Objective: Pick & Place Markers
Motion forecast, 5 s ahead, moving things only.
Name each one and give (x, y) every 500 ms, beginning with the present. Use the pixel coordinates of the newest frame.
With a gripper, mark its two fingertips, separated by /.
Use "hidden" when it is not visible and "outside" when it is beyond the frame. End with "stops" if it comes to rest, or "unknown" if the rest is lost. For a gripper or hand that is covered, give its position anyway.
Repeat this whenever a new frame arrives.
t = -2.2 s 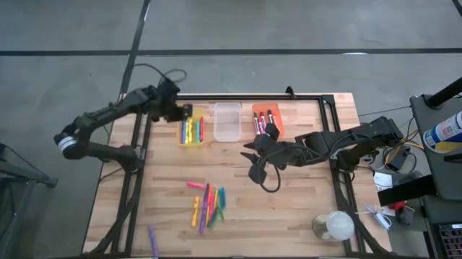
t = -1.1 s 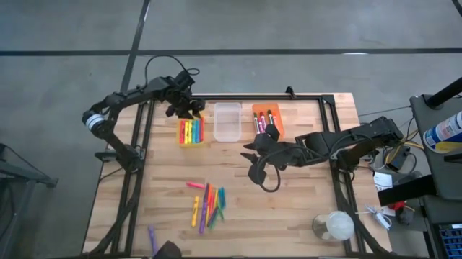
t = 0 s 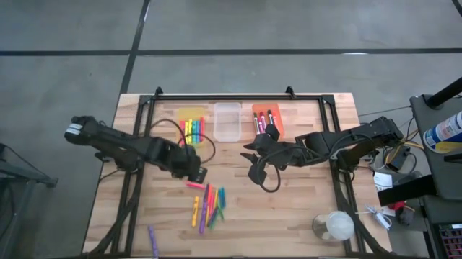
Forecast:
thick yellow marker: (195, 212) (195, 212) (195, 212) (191, 211) (191, 192) (189, 156) (188, 132) (190, 130) stops
robot's left gripper: (193, 176)/(199, 178) (194, 199)/(201, 201) (194, 204)/(200, 207) (193, 207)/(197, 209) (195, 198)/(197, 199) (196, 149)/(198, 150) (191, 115)/(193, 115) (192, 121)/(197, 121) (188, 132)/(194, 132) (184, 169)/(190, 170) (177, 220)/(184, 219)
robot's right gripper: (241, 154)/(244, 148) (242, 157)/(244, 151) (242, 159)/(244, 153) (242, 159)/(244, 153) (242, 159)/(244, 153) (242, 159)/(243, 153) (242, 159)/(244, 153) (242, 159)/(244, 153) (242, 159)/(244, 153) (242, 160)/(244, 154) (251, 164)/(252, 157)

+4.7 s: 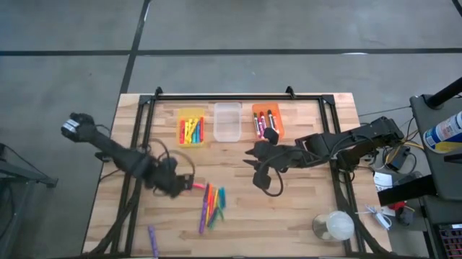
thick purple marker: (153, 241) (153, 241) (153, 241) (154, 242) (156, 242) hidden hidden hidden (189, 127) (196, 129) (197, 129)
robot's left gripper: (179, 189)/(186, 189) (174, 235)/(182, 235) (153, 238)/(161, 239) (150, 238)/(158, 238) (155, 238)/(161, 239) (167, 230)/(170, 230) (180, 183)/(183, 183) (187, 126)/(189, 126) (192, 119)/(194, 118) (194, 119)/(199, 117) (203, 135)/(208, 134)
robot's right gripper: (244, 160)/(245, 154) (253, 164)/(254, 158) (252, 165)/(253, 158) (250, 165)/(251, 158) (250, 165)/(250, 158) (256, 166)/(256, 159) (250, 163)/(250, 157) (246, 147)/(248, 141) (246, 134)/(249, 128) stops

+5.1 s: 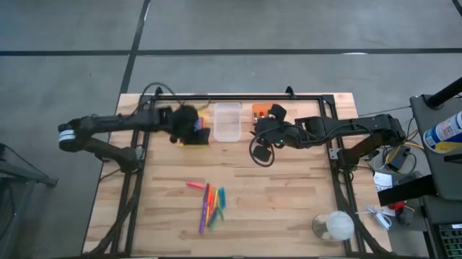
thick purple marker: (203, 218) (203, 218) (203, 218) (203, 218) (203, 218) (200, 214) (196, 210) (192, 182) (188, 138) (190, 129) (193, 130)
robot's left gripper: (204, 143)/(209, 142) (203, 176)/(208, 176) (204, 203)/(210, 204) (205, 216)/(211, 216) (202, 209)/(209, 210) (199, 210)/(205, 211) (200, 206)/(203, 206) (200, 178)/(202, 179) (189, 124)/(191, 124) (192, 114)/(194, 114) (192, 118)/(197, 118)
robot's right gripper: (251, 132)/(253, 126) (259, 128)/(262, 122) (261, 130)/(264, 125) (262, 133)/(264, 127) (262, 134)/(264, 128) (262, 134)/(264, 128) (259, 133)/(262, 127) (257, 132)/(260, 127) stops

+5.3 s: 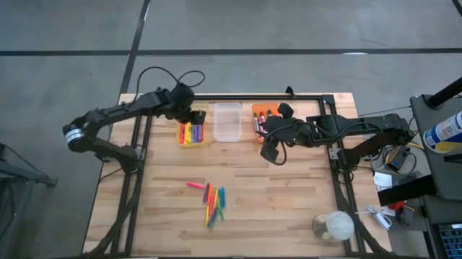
small pink marker: (196, 185) (196, 185) (196, 185) (196, 185) (196, 186) hidden (202, 168) (213, 142) (225, 117) (232, 125) (232, 125)
robot's left gripper: (198, 119)/(202, 120) (196, 155)/(199, 160) (194, 174)/(195, 181) (201, 178)/(201, 185) (199, 183)/(199, 190) (198, 185)/(199, 187) (202, 176)/(202, 177) (222, 135)/(223, 136) (224, 115)/(225, 115) (228, 116)/(231, 115) (221, 129)/(226, 130)

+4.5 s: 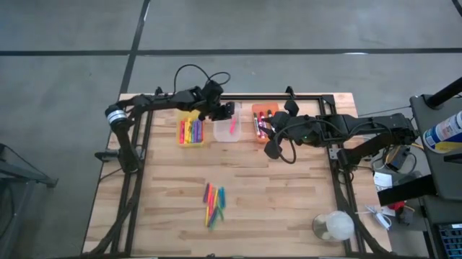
small dark purple marker: (206, 193) (206, 193) (206, 193) (206, 193) (206, 193) (203, 192) (209, 180) (219, 146) (223, 118) (225, 121) (227, 126)
robot's left gripper: (228, 116)/(231, 115) (219, 132)/(224, 133) (207, 174)/(212, 176) (203, 186)/(208, 188) (206, 190)/(210, 192) (206, 191)/(208, 192) (212, 181)/(213, 182) (222, 135)/(223, 135) (223, 113)/(224, 113) (225, 114)/(228, 114) (226, 128)/(229, 129)

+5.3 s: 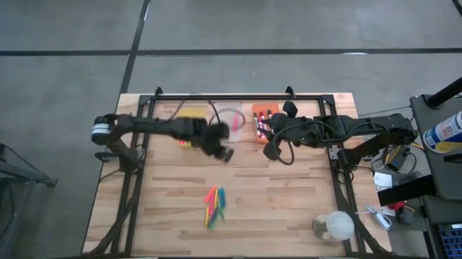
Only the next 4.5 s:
small orange marker: (210, 194) (210, 194) (209, 194) (209, 194) hidden hidden hidden (220, 118) (221, 122) (223, 127)
robot's left gripper: (221, 153)/(225, 155) (210, 181)/(214, 183) (210, 190)/(213, 193) (211, 192)/(214, 195) (213, 189)/(214, 190) (222, 176)/(223, 176) (232, 133)/(234, 133) (221, 116)/(223, 116) (222, 118)/(224, 118) (225, 114)/(228, 114)

